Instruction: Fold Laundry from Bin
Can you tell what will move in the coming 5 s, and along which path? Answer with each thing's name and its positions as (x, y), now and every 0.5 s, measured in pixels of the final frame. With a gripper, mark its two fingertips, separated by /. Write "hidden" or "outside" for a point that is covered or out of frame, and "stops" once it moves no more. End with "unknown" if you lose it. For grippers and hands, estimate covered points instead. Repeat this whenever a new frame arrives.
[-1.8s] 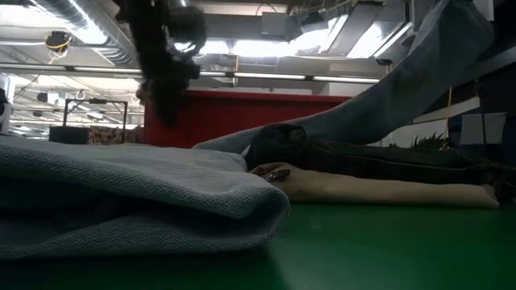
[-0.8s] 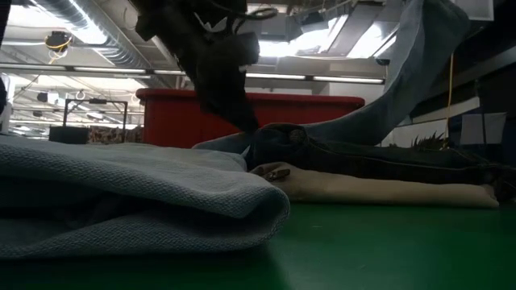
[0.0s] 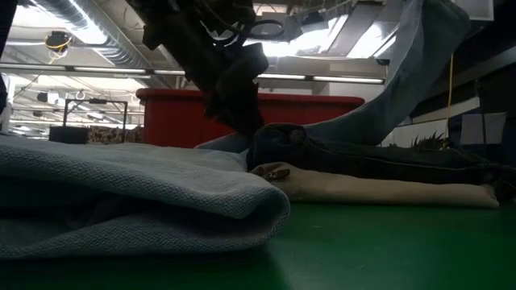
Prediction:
light blue jeans: (373, 107) (373, 107) (373, 107) (373, 107) (371, 103) (361, 109) (343, 107) (325, 106) (321, 111) stops
left gripper: (258, 145)/(267, 139) (260, 143)/(266, 138) (261, 142)/(265, 139) (260, 145)/(264, 142) (284, 124)/(289, 120) (284, 122)/(289, 117) (259, 85)/(269, 80) (234, 48)/(249, 44) (214, 38)/(226, 35) (222, 82)/(229, 78) (221, 115)/(226, 111)

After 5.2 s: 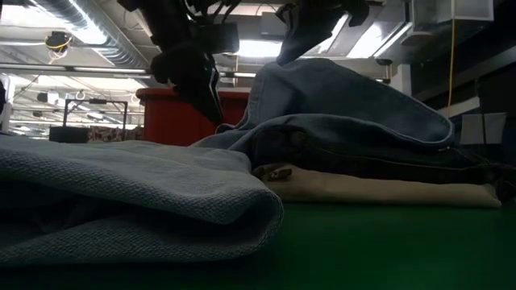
light blue jeans: (321, 112) (321, 112) (322, 114) (338, 99) (327, 108) (321, 120) (319, 126) (315, 130) (314, 131) (314, 131) (319, 132)
left gripper: (218, 126)/(223, 121) (223, 141)/(234, 133) (253, 122)/(258, 118) (295, 74)/(299, 70) (271, 114)/(276, 110) (242, 128)/(248, 125) (228, 135)/(234, 132) (222, 138)/(228, 135) stops
right gripper: (276, 64)/(281, 65) (274, 63)/(280, 64) (295, 68)/(301, 68) (311, 16)/(317, 17) (289, 24)/(295, 26) (263, 50)/(269, 52) (257, 47)/(265, 49) (322, 69)/(332, 68) (385, 93)/(399, 96) (404, 112)/(418, 116) (425, 126)/(437, 127)

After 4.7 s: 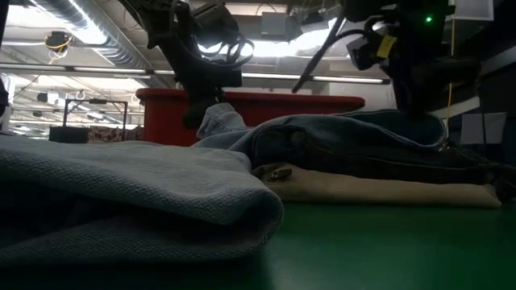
light blue jeans: (314, 131) (322, 133) (327, 135) (327, 135) (328, 135) (329, 135) (330, 135) (330, 136) (331, 136) (327, 129) (323, 125)
left gripper: (219, 140)/(225, 137) (222, 137)/(228, 133) (224, 133)/(230, 129) (220, 132)/(228, 128) (219, 133)/(228, 127) (224, 129)/(232, 123) (233, 123)/(240, 116) (242, 117)/(248, 108) (246, 122)/(251, 114) (243, 109)/(248, 102) (234, 101)/(239, 93)
right gripper: (406, 120)/(419, 122) (437, 130)/(448, 131) (463, 139)/(472, 139) (463, 139)/(472, 139) (467, 140)/(476, 140) (471, 141)/(480, 141) (473, 142)/(482, 142) (475, 143)/(484, 143) (481, 144)/(489, 143) (487, 143)/(494, 142) (485, 137)/(497, 142)

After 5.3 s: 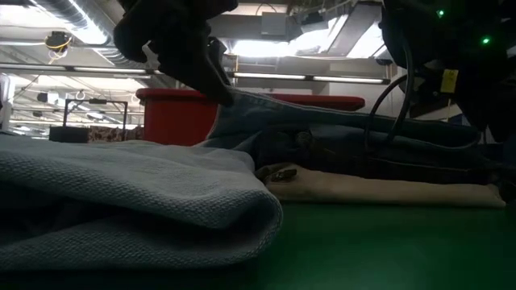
light blue jeans: (322, 126) (322, 126) (327, 135) (327, 135) (327, 135) (327, 135) (327, 135) (323, 133) (321, 119) (321, 106) (320, 105)
left gripper: (228, 106)/(233, 97) (228, 89)/(237, 84) (229, 66)/(235, 60) (231, 68)/(236, 61) (231, 68)/(236, 61) (231, 68)/(236, 61) (231, 68)/(236, 61) (230, 64)/(236, 58) (224, 62)/(230, 56) (216, 84)/(223, 79) (211, 126)/(221, 121)
right gripper: (481, 131)/(499, 143) (489, 118)/(500, 119) (451, 44)/(472, 36) (410, 119)/(421, 114) (406, 132)/(424, 129) (397, 141)/(415, 141) (395, 143)/(406, 143) (388, 127)/(396, 127) (356, 84)/(363, 85) (329, 51)/(335, 52) (329, 52)/(335, 54)

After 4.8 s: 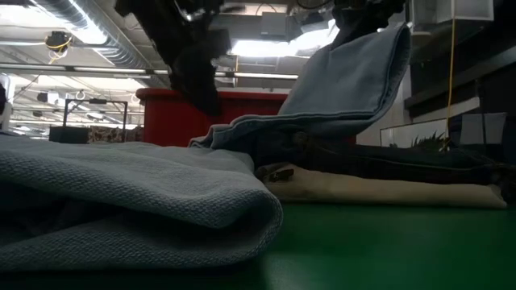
light blue jeans: (320, 105) (320, 105) (320, 106) (320, 106) (319, 106) (312, 102) (299, 96) (287, 91) (282, 93) (276, 95) (272, 92)
left gripper: (212, 117)/(221, 112) (210, 139)/(222, 134) (216, 143)/(227, 139) (221, 141)/(231, 137) (226, 139)/(235, 135) (228, 116)/(236, 109) (228, 78)/(235, 67) (228, 47)/(236, 32) (229, 40)/(240, 21) (230, 34)/(244, 10) (245, 36)/(245, 6)
right gripper: (329, 52)/(335, 53) (329, 53)/(335, 55) (329, 55)/(335, 56) (329, 55)/(335, 57) (329, 55)/(335, 57) outside outside outside outside (252, 16)/(256, 19) (248, 6)/(253, 10)

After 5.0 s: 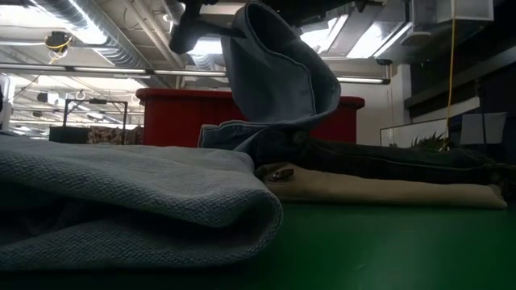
light blue jeans: (272, 92) (272, 95) (245, 99) (185, 93) (133, 103) (122, 110) (121, 115) (121, 124) stops
left gripper: (245, 36)/(245, 6) (230, 29)/(235, 13) (177, 13)/(181, 5) (85, 22)/(89, 14) (32, 63)/(39, 60) (28, 77)/(35, 74) (22, 77)/(33, 78) (10, 82)/(28, 81) (31, 81)/(49, 79) (47, 91)/(65, 90) (54, 113)/(69, 113)
right gripper: (248, 6)/(253, 10) (241, 13)/(246, 16) (202, 10)/(206, 14) (135, 8)/(140, 12) (93, 29)/(97, 34) (94, 43)/(98, 48) (99, 36)/(106, 45) (119, 22)/(125, 29) (156, 34)/(161, 41) (172, 20)/(177, 31) (173, 17)/(179, 29)

